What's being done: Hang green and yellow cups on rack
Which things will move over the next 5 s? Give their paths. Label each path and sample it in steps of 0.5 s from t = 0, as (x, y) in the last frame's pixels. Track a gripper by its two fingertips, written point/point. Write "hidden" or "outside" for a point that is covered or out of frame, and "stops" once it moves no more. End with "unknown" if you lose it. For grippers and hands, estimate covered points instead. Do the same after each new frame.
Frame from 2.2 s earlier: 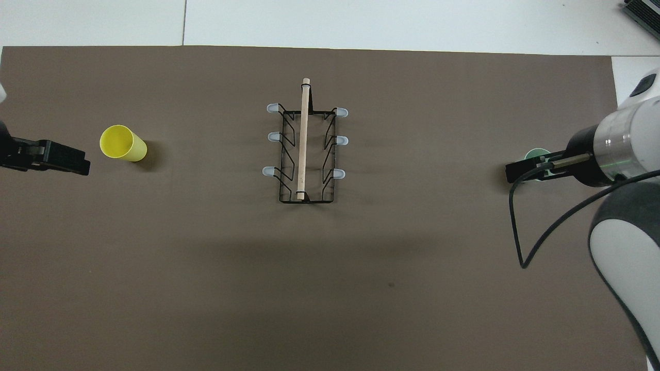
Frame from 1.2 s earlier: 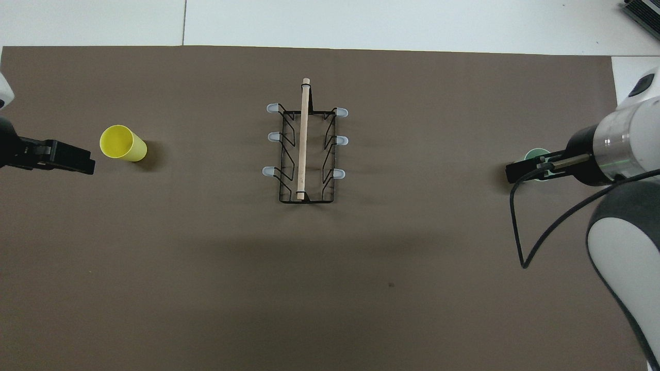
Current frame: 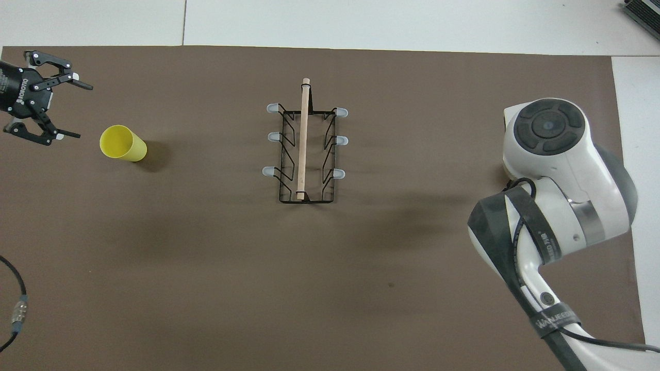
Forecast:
yellow cup: (124, 143) (124, 143) (124, 143) (124, 143) (124, 143) (124, 143) (125, 141) (126, 139) (133, 131) (122, 114) (111, 94)
robot's left gripper: (87, 88)/(76, 132) (79, 81)/(82, 121) (68, 94)/(74, 130) (78, 117)/(81, 152) (86, 129)/(97, 162) (100, 133)/(117, 162) (108, 128)/(127, 158) (121, 125)/(142, 153) (134, 121)/(152, 143) (125, 100)/(139, 124) (106, 81)/(118, 108)
robot's right gripper: (543, 160)/(514, 195) (554, 157)/(534, 198) (524, 158)/(522, 199) (497, 165)/(508, 201) (506, 156)/(519, 190) (507, 157)/(520, 190) (519, 150)/(534, 182) (520, 151)/(536, 182) (528, 146)/(545, 176) (531, 149)/(543, 170) (532, 151)/(542, 172)

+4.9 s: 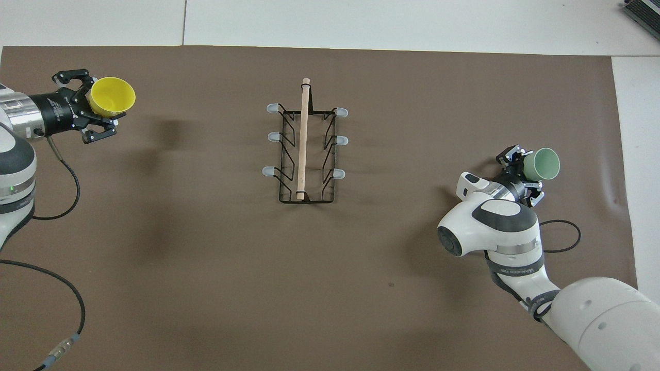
yellow cup: (110, 97) (115, 77) (146, 79) (181, 92) (224, 117) (244, 133) hidden (277, 175) stops
green cup: (540, 165) (541, 170) (524, 171) (482, 178) (444, 181) (442, 179) (468, 174) (497, 175) (465, 169) (399, 157) (365, 147)
robot's left gripper: (109, 84)/(122, 110) (109, 55)/(111, 84) (146, 53)/(132, 77) (185, 66)/(162, 82) (230, 95)/(203, 106) (268, 131)/(241, 140) (284, 144)/(249, 157) (284, 139)/(244, 153) (251, 113)/(207, 124) (210, 118)/(162, 121) (122, 142)/(68, 136)
robot's right gripper: (531, 150)/(542, 171) (534, 153)/(538, 177) (516, 153)/(513, 178) (473, 168)/(460, 193) (460, 167)/(442, 193) (446, 157)/(434, 187) (447, 152)/(439, 185) (481, 156)/(475, 192) (462, 150)/(456, 187) (387, 135)/(377, 167) (356, 125)/(343, 155)

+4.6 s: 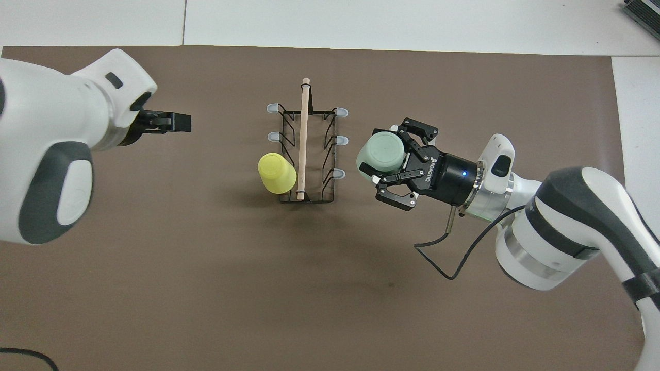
green cup: (381, 154) (358, 146) (345, 161) (334, 172) (331, 177) stops
robot's left gripper: (183, 123)/(134, 122) (102, 149)/(47, 141) (73, 159)/(17, 153) (67, 165)/(11, 159) (69, 168)/(13, 164) stops
robot's right gripper: (370, 133)/(359, 165) (348, 126)/(334, 155) (335, 141)/(322, 168) (336, 150)/(323, 175) (325, 157)/(310, 181) (327, 162)/(313, 185) (328, 160)/(313, 186) (334, 154)/(313, 189) (345, 141)/(320, 177) (356, 123)/(337, 168) (412, 126)/(402, 175)

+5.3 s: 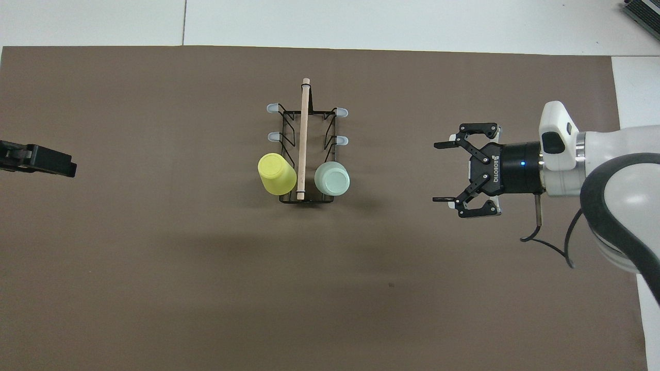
robot's right gripper: (436, 148)/(434, 197) (476, 179)/(486, 226) (515, 179)/(517, 225) (541, 182)/(525, 222) (538, 193)/(508, 223) (570, 171)/(530, 194) (559, 174)/(512, 186) (558, 176)/(510, 184) (564, 172)/(516, 180) stops

